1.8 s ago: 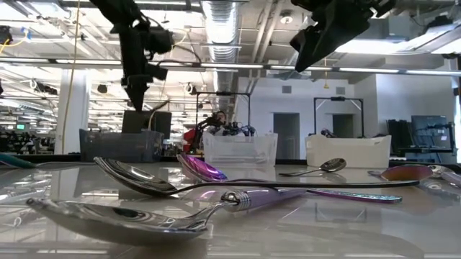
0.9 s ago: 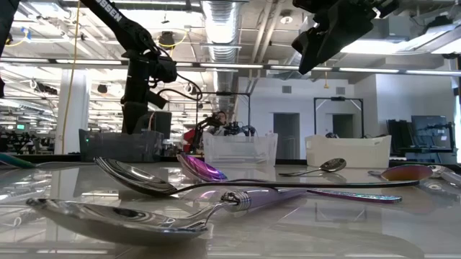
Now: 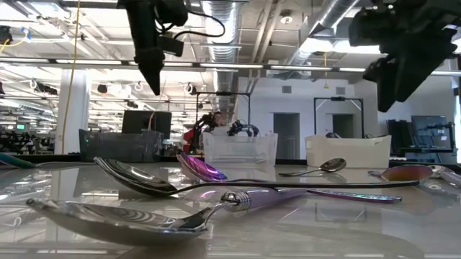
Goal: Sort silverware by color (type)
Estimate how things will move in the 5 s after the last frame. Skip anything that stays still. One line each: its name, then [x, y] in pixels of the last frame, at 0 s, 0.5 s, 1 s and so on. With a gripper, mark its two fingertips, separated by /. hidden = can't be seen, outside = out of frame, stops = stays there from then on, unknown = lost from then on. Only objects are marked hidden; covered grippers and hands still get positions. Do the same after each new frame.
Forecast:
dark gray plastic bin: [120, 146] [120, 146] [120, 146] [121, 146] [124, 146] [129, 141] [125, 146] stops
black spoon: hidden hidden hidden hidden hidden hidden hidden [163, 110] [261, 84] [313, 87] [321, 108]
robot's left gripper: [158, 94]/[158, 95] [136, 125]/[138, 126] [124, 150]/[127, 154] [123, 159]/[124, 162] [126, 158]/[126, 158] [131, 139]/[131, 139] [127, 144]/[127, 144] [156, 107]/[156, 107] [277, 65]/[277, 65] [328, 95]/[328, 95] [325, 107]/[326, 107]
robot's right gripper: [398, 101]/[381, 111] [396, 100]/[373, 105] [376, 112]/[354, 111] [375, 114]/[356, 117] [365, 109]/[353, 115] [366, 106]/[356, 112] [365, 97]/[355, 103] [367, 90]/[356, 96] [359, 63]/[357, 67] [356, 60]/[354, 64] [356, 60]/[354, 64]

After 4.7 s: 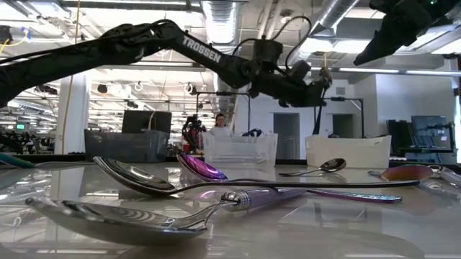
black spoon: [322, 96] [321, 117] [310, 134] [314, 136] [317, 138] stops
iridescent spoon with reddish bowl: [403, 173] [403, 173] [403, 173] [403, 173] [403, 173] [403, 173] [403, 173] [403, 173] [403, 173] [401, 173] [392, 173]
robot's left gripper: [326, 102]/[326, 102] [322, 109]/[325, 109] [318, 99]/[324, 98] [306, 85]/[311, 85] [233, 39]/[237, 41] [211, 59]/[214, 59] [212, 63]/[215, 62] [196, 68]/[198, 67] [203, 58]/[202, 53] [185, 83]/[183, 80] [204, 84]/[202, 82]
robot's right gripper: [356, 60]/[354, 64] [356, 60]/[354, 64] [358, 62]/[355, 65] [357, 62]/[355, 65] [304, 80]/[308, 80] [293, 109]/[293, 109] [299, 100]/[299, 100] [349, 82]/[349, 82] [434, 106]/[433, 108] [404, 123]/[399, 124] [394, 166]/[375, 163]

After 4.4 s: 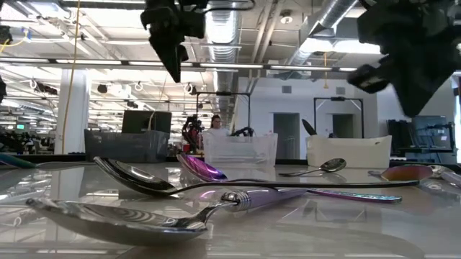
iridescent spoon with reddish bowl: [403, 173] [394, 173] [385, 172] [341, 124] [253, 21] [241, 35] [243, 37] [243, 38] [243, 38] [227, 48] [158, 106]
robot's left gripper: [180, 82]/[178, 78] [204, 84]/[202, 82] [203, 85]/[201, 82] [171, 101]/[170, 101] [215, 41]/[215, 37] [229, 65]/[232, 63] [233, 61]/[236, 58] [246, 71]/[251, 70] [245, 73]/[246, 73] [226, 71]/[226, 71] [132, 118]/[132, 118]
robot's right gripper: [411, 115]/[406, 116] [398, 163]/[381, 161] [397, 183]/[375, 181] [344, 137]/[342, 137] [247, 20]/[247, 20] [239, 38]/[239, 39] [241, 40]/[242, 41] [240, 41]/[241, 41] [241, 43]/[242, 44] [250, 45]/[255, 51] [263, 67]/[268, 72]

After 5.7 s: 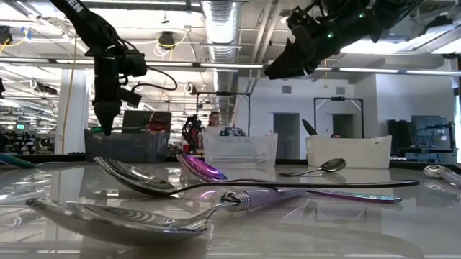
iridescent spoon with reddish bowl: [133, 128] [125, 141] hidden hidden hidden hidden hidden hidden hidden hidden hidden
silver spoon with lavender handle: [446, 174] [446, 174] [446, 174] [446, 174] [446, 174] [446, 174] [446, 174] [436, 174] [423, 175] [415, 174] [409, 173]
robot's left gripper: [109, 134]/[109, 134] [107, 134]/[107, 135] [123, 110]/[124, 113] [201, 87]/[200, 85] [224, 55]/[220, 51] [237, 51]/[234, 47] [327, 100]/[331, 95] [356, 132]/[361, 129] [351, 135]/[356, 132] [359, 128]/[363, 127] [361, 148]/[371, 149]
robot's right gripper: [265, 73]/[269, 77] [265, 73]/[269, 77] [275, 65]/[276, 73] [438, 73]/[426, 105] outside outside outside outside [444, 179]/[443, 179] [391, 151]/[391, 151] [397, 100]/[397, 100]

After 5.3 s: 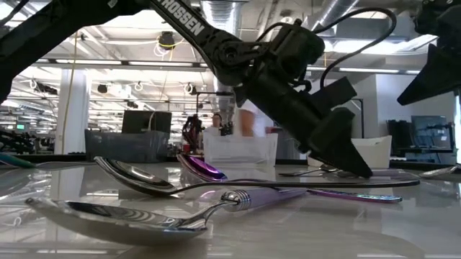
silver spoon with lavender handle: [405, 173] [372, 170] [339, 167] [326, 170] [326, 170] [328, 170] [333, 169] [337, 168] [316, 131] [264, 120] [237, 144]
robot's left gripper: [362, 175]/[371, 179] [351, 187]/[352, 188] [310, 104]/[310, 104] [274, 116]/[274, 116] [311, 135]/[306, 140] [300, 160]/[294, 165] [291, 170]/[284, 175] [281, 176]/[280, 177] [269, 155]/[268, 155] [228, 106]/[228, 106] [217, 131]/[217, 132]
robot's right gripper: [395, 100]/[395, 100] [393, 99]/[393, 99] [393, 99]/[393, 99] [391, 99]/[391, 99] [387, 97]/[387, 97] [384, 94]/[384, 94] [377, 93]/[377, 93] [371, 89]/[371, 90] stops

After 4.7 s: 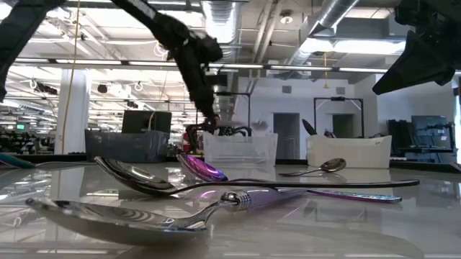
silver spoon with lavender handle: [238, 128] [236, 150] [236, 155] stops
iridescent spoon with teal bowl: [42, 163] [42, 163] [42, 163] [42, 163] [42, 163] [57, 155] [95, 135] [146, 100] [130, 113] [125, 134] [124, 142]
robot's left gripper: [217, 123]/[217, 123] [217, 128]/[217, 130] [181, 82]/[180, 75] [83, 108]/[80, 102] [50, 156]/[57, 157] [38, 169]/[42, 169] [103, 138]/[103, 138] [149, 102]/[149, 102] [135, 112]/[135, 112] [125, 135]/[125, 135] [122, 139]/[122, 139]
robot's right gripper: [371, 89]/[371, 89] [372, 88]/[372, 88] [371, 87]/[371, 88] [368, 81]/[368, 82] [364, 82]/[364, 83] [365, 82]/[364, 83] [368, 86]/[368, 86] [365, 81]/[365, 82] stops

